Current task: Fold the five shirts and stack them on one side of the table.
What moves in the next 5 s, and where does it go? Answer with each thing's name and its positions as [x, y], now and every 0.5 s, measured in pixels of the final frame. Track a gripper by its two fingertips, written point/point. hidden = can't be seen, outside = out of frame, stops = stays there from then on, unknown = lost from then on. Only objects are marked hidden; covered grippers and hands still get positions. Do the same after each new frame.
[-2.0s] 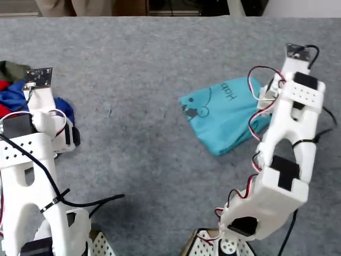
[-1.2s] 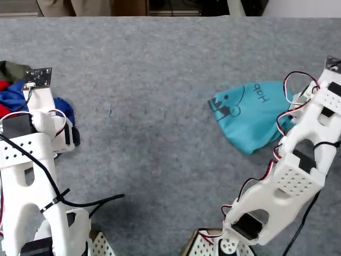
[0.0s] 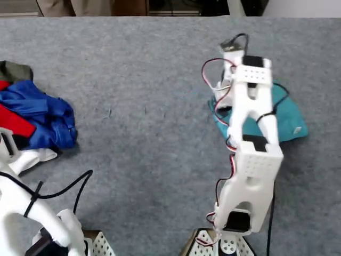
red shirt: [11, 124] [11, 124] [11, 124] [9, 122] [9, 122] [8, 122] [8, 122] [27, 94] [77, 92] [104, 138] [109, 163]
left gripper: [28, 143]/[8, 147] [26, 146]/[6, 150] outside [3, 143]/[0, 140] [3, 143]/[0, 139] [3, 142]/[0, 139] [2, 142]/[0, 139] [26, 98]/[21, 96] [80, 74]/[74, 70] [104, 118]/[85, 117] [63, 138]/[33, 140]
right gripper: [222, 114]/[234, 114] [214, 116]/[226, 114] [230, 97]/[243, 96] [236, 92]/[249, 92] [234, 95]/[247, 94] [231, 99]/[245, 97] [228, 102]/[242, 100] [231, 101]/[245, 99] [231, 102]/[245, 100] [226, 103]/[240, 101] [187, 117]/[200, 112]

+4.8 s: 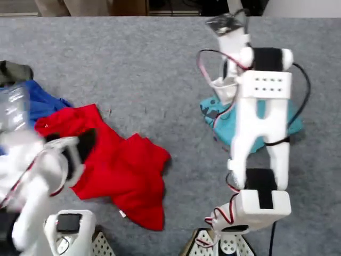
red shirt: [109, 163] [109, 163] [110, 163] [122, 158] [148, 151] [163, 152] [168, 151] [173, 150] [173, 150] [177, 135] [189, 135]
left gripper: [94, 131]/[55, 135] [16, 149]/[0, 147] [11, 156]/[0, 153] [14, 157]/[1, 154] [35, 150]/[15, 145] [50, 149]/[32, 140] [43, 151]/[27, 142] [35, 153]/[21, 143] [36, 155]/[22, 144] [43, 148]/[28, 139] [94, 168]/[81, 158]
right gripper: [221, 105]/[234, 101] [136, 137]/[149, 128] [136, 147]/[147, 140] [152, 138]/[159, 133] [192, 129]/[197, 125] [205, 146]/[211, 142] [173, 134]/[182, 128] [142, 122]/[153, 114] [136, 122]/[142, 118] [173, 87]/[178, 85] [197, 87]/[202, 86]

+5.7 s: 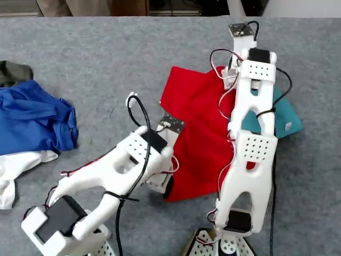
red shirt: [205, 133] [205, 133] [205, 133] [204, 133] [198, 138] [166, 145] [154, 154] [148, 162] [146, 165] stops
left gripper: [166, 196]/[155, 186] [165, 194]/[156, 186] [165, 192]/[158, 187] [159, 187]/[155, 184] [132, 170]/[128, 167] [77, 136]/[73, 134] [59, 128]/[55, 127] [52, 127]/[48, 126] [50, 129]/[46, 128] [52, 133]/[46, 132] [57, 136]/[48, 135]
right gripper: [230, 87]/[235, 87] [230, 88]/[235, 88] [230, 88]/[235, 88] [231, 88]/[236, 88] [234, 87]/[239, 87] [223, 101]/[229, 100] [220, 124]/[226, 122] [219, 149]/[226, 145] [202, 137]/[215, 130] [176, 122]/[189, 117] [165, 117]/[178, 113]

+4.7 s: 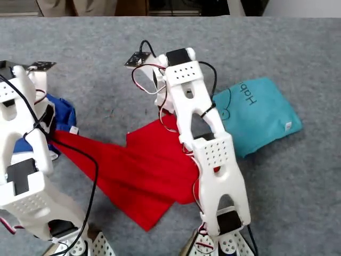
red shirt: [146, 166] [146, 166] [146, 166] [147, 161] [154, 147] [160, 138] [163, 134] [163, 135] [163, 135] [162, 135] [161, 132]
left gripper: [52, 134]/[46, 133] [60, 137]/[51, 137] [63, 139]/[56, 139] [65, 136]/[60, 136] [79, 113]/[75, 113] [85, 93]/[77, 97] [82, 84]/[67, 93] [95, 98]/[82, 101] [104, 106]/[95, 106] [103, 99]/[98, 99] [100, 76]/[91, 82]
right gripper: [165, 116]/[178, 112] [166, 119]/[177, 115] [168, 121]/[176, 118] [177, 106]/[182, 104] [203, 88]/[209, 87] [221, 80]/[227, 80] [228, 76]/[233, 76] stops

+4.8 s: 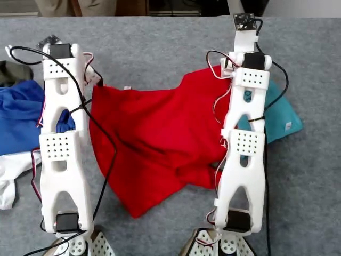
red shirt: [161, 134] [160, 130] [160, 130] [160, 130] [160, 130] [160, 128] [149, 94] [156, 78] [178, 109] [179, 110] [164, 116]
left gripper: [101, 85]/[96, 86] [98, 61]/[83, 75] [93, 58]/[80, 72] [108, 78]/[96, 85] [102, 84]/[97, 87] [97, 79]/[93, 81] [75, 36]/[70, 38] [19, 28]/[10, 33] [5, 95]/[0, 96] outside [11, 122]/[7, 121]
right gripper: [228, 76]/[233, 76] [228, 76]/[233, 76] [228, 76]/[233, 76] [228, 76]/[233, 76] [228, 76]/[233, 76] [230, 70]/[235, 70] [217, 15]/[224, 15] [257, 0]/[273, 0] [315, 20]/[327, 17] [321, 13]/[332, 10] [263, 0]/[286, 0]

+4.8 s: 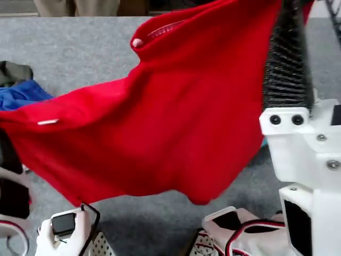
red shirt: [168, 112] [159, 121] [144, 108] [140, 102] [144, 109] [149, 119] [154, 129] [153, 131] [152, 133] stops
left gripper: [1, 127]/[0, 124] [25, 114]/[19, 118] [34, 63]/[27, 66] [49, 56]/[43, 58] [62, 80]/[56, 81] [73, 107]/[67, 108] [85, 134]/[79, 134] [84, 148]/[78, 148] [82, 157]/[75, 157] [85, 164]/[78, 164] [88, 172]/[75, 172]
right gripper: [292, 0]/[320, 0] [220, 0]/[234, 0] [178, 1]/[187, 0] [175, 2]/[182, 0] [187, 26]/[193, 24] [201, 56]/[207, 53] [215, 86]/[220, 83] [219, 117]/[224, 114] [220, 145]/[226, 142] [219, 156]/[224, 153] [218, 161]/[226, 156]

